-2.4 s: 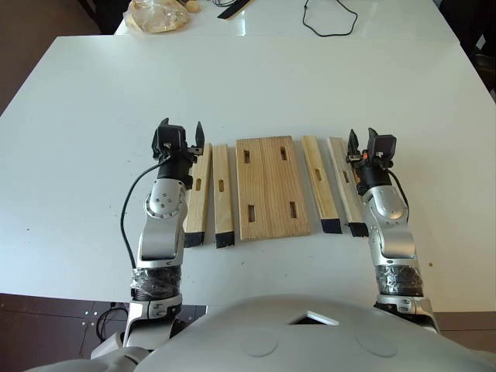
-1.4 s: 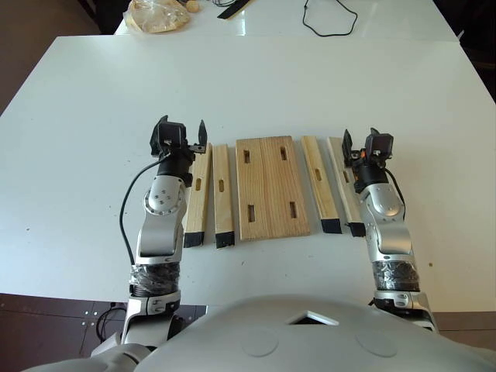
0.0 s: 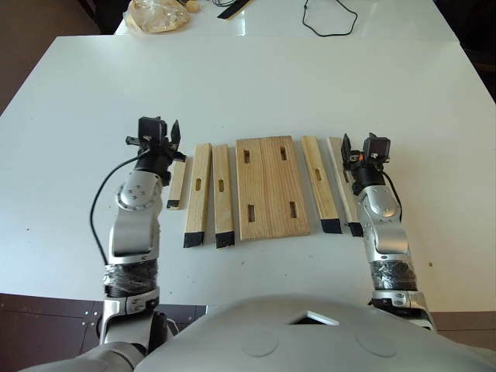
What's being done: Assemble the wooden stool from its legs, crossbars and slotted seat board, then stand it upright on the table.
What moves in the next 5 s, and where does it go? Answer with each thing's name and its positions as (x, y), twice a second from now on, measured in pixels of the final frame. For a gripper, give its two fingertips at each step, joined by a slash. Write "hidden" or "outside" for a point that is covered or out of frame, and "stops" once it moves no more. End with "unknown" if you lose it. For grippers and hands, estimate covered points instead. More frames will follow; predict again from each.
short wooden crossbar: (177, 183) (177, 183) (177, 182) (183, 166) (209, 104) (270, 116) (304, 150) (311, 155) (322, 155) (337, 161) (352, 167)
left gripper: (159, 116)/(177, 119) (164, 156)/(183, 170) (170, 177)/(187, 193) (172, 171)/(185, 179) (196, 116)/(211, 124) (249, 125)/(260, 142) (280, 155)/(287, 177) (274, 151)/(284, 176) (265, 140)/(277, 168) (263, 145)/(277, 172) (261, 150)/(276, 176)
right gripper: (346, 133)/(370, 133) (351, 145)/(376, 146) (354, 150)/(379, 151) (353, 142)/(379, 141) (348, 101)/(369, 96) (325, 123)/(327, 100) (300, 158)/(295, 132) (298, 164)/(296, 144) (308, 165)/(309, 147) (324, 170)/(325, 153) (341, 176)/(342, 160)

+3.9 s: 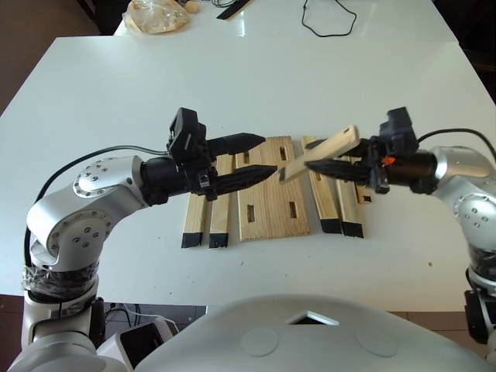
short wooden crossbar: (319, 153) (334, 160) (349, 166) (361, 170) (358, 170) (355, 170) (355, 169) stops
left gripper: (265, 139)/(277, 167) (263, 144)/(277, 171) (262, 149)/(276, 175) (261, 154)/(276, 179) (262, 158)/(277, 183) (264, 162)/(278, 186) (263, 164)/(277, 188) (264, 164)/(278, 189) (265, 165)/(278, 190) (264, 167)/(278, 191) (263, 169)/(276, 193)
right gripper: (305, 164)/(305, 146) (321, 169)/(322, 152) (337, 175)/(339, 158) (349, 181)/(351, 164) (345, 187)/(346, 169) (340, 193)/(341, 174) (340, 175)/(341, 154) (331, 125)/(335, 99) (320, 116)/(325, 89) (317, 159)/(319, 132) (329, 178)/(328, 149)

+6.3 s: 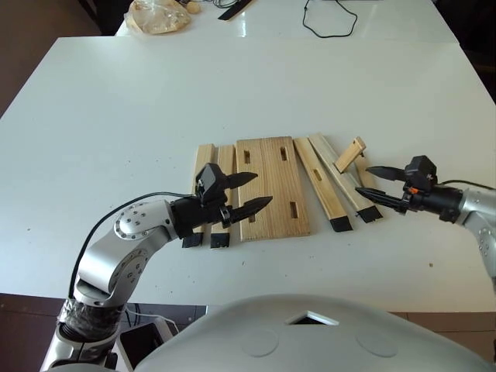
short wooden crossbar: (350, 155) (350, 155) (350, 155) (355, 153) (346, 153) (346, 144) (353, 133) (362, 123) (371, 113) (374, 120) (353, 126)
pale wooden leg with black tip: (344, 177) (344, 177) (344, 177) (344, 176) (339, 177) (335, 164) (320, 151) (303, 137) (285, 124) (285, 130) (270, 150)
left gripper: (258, 175)/(273, 198) (251, 173)/(266, 195) (248, 172)/(264, 193) (249, 172)/(265, 192) (250, 172)/(266, 192) (247, 166)/(264, 185) (257, 151)/(275, 172) (270, 135)/(290, 158) (284, 119)/(305, 145) (288, 133)/(307, 157) (290, 132)/(303, 164)
right gripper: (355, 188)/(366, 169) (337, 201)/(359, 181) (337, 197)/(360, 178) (335, 199)/(359, 180) (340, 194)/(357, 182) (339, 186)/(356, 176) (333, 185)/(346, 171) (326, 187)/(333, 167) (319, 188)/(321, 164) (319, 193)/(322, 167) (316, 202)/(319, 174)

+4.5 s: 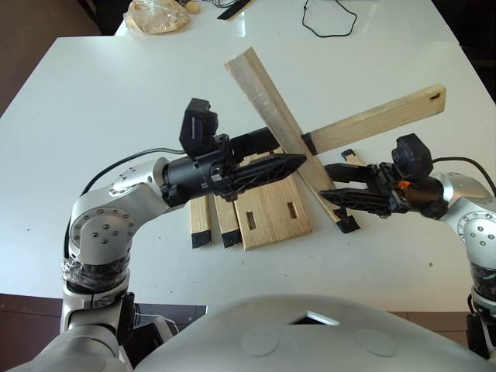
short wooden crossbar: (374, 120) (353, 126) (357, 139) (353, 150) (321, 164) (282, 179) (271, 193) (278, 200) stops
pale wooden leg with black tip: (285, 130) (270, 150) (271, 161) (271, 168) (249, 175) (222, 184) (216, 193) (224, 199) (224, 200) stops
left gripper: (288, 133)/(307, 157) (290, 132)/(303, 164) (295, 153)/(304, 175) (294, 158)/(301, 181) (270, 166)/(276, 189) (241, 175)/(246, 197) (235, 184)/(239, 208) (242, 190)/(246, 216) (232, 190)/(239, 222) (217, 182)/(226, 220) (197, 187)/(214, 220)
right gripper: (319, 193)/(322, 167) (316, 202)/(319, 174) (317, 211)/(319, 183) (322, 200)/(327, 175) (323, 194)/(329, 169) (322, 188)/(329, 164) (321, 183)/(328, 160) (320, 181)/(327, 159) (317, 177)/(326, 155) (316, 174)/(326, 153) (317, 175)/(330, 156)

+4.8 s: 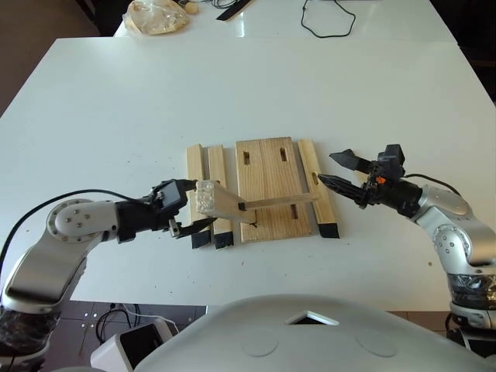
wooden leg with black tip: (198, 195) (198, 195) (191, 191) (186, 187) (182, 182) (180, 175) (210, 102) (268, 68) (303, 91) (316, 103) (321, 108)
left gripper: (199, 181)/(217, 219) (193, 195)/(209, 222) (169, 183)/(184, 209) (168, 185)/(183, 204) (167, 186)/(182, 199) (166, 182)/(181, 192) (181, 122)/(201, 138) (214, 93)/(232, 122) (239, 110)/(253, 143) (248, 124)/(260, 158) (253, 132)/(262, 166)
right gripper: (318, 175)/(329, 155) (316, 176)/(330, 157) (314, 177)/(329, 158) (312, 180)/(327, 161) (311, 184)/(326, 164) (325, 167)/(340, 150) (347, 117)/(363, 100) (330, 101)/(338, 71) (292, 126)/(300, 90) (281, 146)/(281, 104) (279, 149)/(276, 113)

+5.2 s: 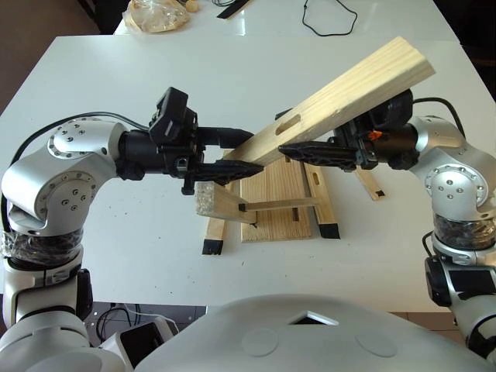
short wooden crossbar: (280, 204) (280, 204) (280, 204) (278, 204) (281, 205) (289, 211) (285, 212) (281, 213) (279, 211) (278, 210) (276, 208)
wooden leg with black tip: (322, 109) (320, 97) (366, 85) (360, 170) (354, 196) (357, 200) (351, 201) (344, 201) (339, 200) (336, 197) (333, 195)
slotted wooden seat board: (273, 190) (273, 190) (273, 190) (273, 190) (275, 191) (282, 195) (278, 197) (273, 198) (271, 198) (268, 196) (266, 195)
pale wooden leg with black tip: (224, 204) (224, 204) (224, 204) (222, 204) (224, 204) (231, 210) (226, 213) (221, 217) (221, 216) stops
left gripper: (254, 135)/(263, 168) (262, 114)/(268, 155) (224, 63)/(246, 102) (197, 148)/(210, 183) (206, 184)/(212, 226) (220, 188)/(227, 234) (232, 195)/(236, 239) (240, 197)/(242, 237) (247, 186)/(250, 223) (258, 167)/(261, 200) (269, 148)/(272, 177)
right gripper: (278, 148)/(275, 117) (274, 137)/(275, 105) (322, 116)/(327, 88) (327, 196)/(327, 171) (324, 216)/(322, 190) (329, 221)/(325, 195) (324, 222)/(320, 196) (318, 223)/(314, 197) (315, 222)/(310, 197) (313, 220)/(307, 195) (311, 217)/(305, 193)

